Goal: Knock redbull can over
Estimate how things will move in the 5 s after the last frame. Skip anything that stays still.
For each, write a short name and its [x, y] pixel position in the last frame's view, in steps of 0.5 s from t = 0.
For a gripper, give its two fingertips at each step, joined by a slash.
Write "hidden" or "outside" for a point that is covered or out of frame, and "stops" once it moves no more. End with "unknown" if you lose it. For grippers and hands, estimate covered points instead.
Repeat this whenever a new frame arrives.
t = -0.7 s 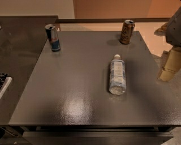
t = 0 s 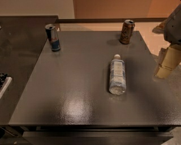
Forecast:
robot gripper with yellow fingers: [157, 79]/[154, 31] [143, 73]/[142, 28] [130, 67]/[130, 25] [117, 61]/[119, 23] [105, 58]/[110, 23] [93, 55]/[101, 23] [83, 51]/[93, 22] [75, 49]/[85, 22] [66, 48]/[77, 23] [59, 48]/[68, 24] [53, 49]/[62, 25]

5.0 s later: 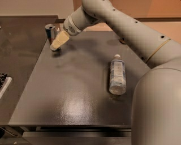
blue and silver Red Bull can: [53, 38] [53, 38] [53, 38] [54, 36] [55, 35] [58, 33] [64, 31] [75, 36] [83, 41] [86, 45] [85, 51]
robot gripper with yellow fingers: [53, 49]/[62, 25] [49, 45]/[58, 24] [45, 42]/[55, 23] [47, 39]/[55, 24] [48, 35]/[54, 25] [51, 33]/[56, 26] [57, 32]/[62, 25] [68, 37]/[72, 30] [76, 43]/[80, 35] [80, 48]/[83, 40] [79, 57]/[82, 45]

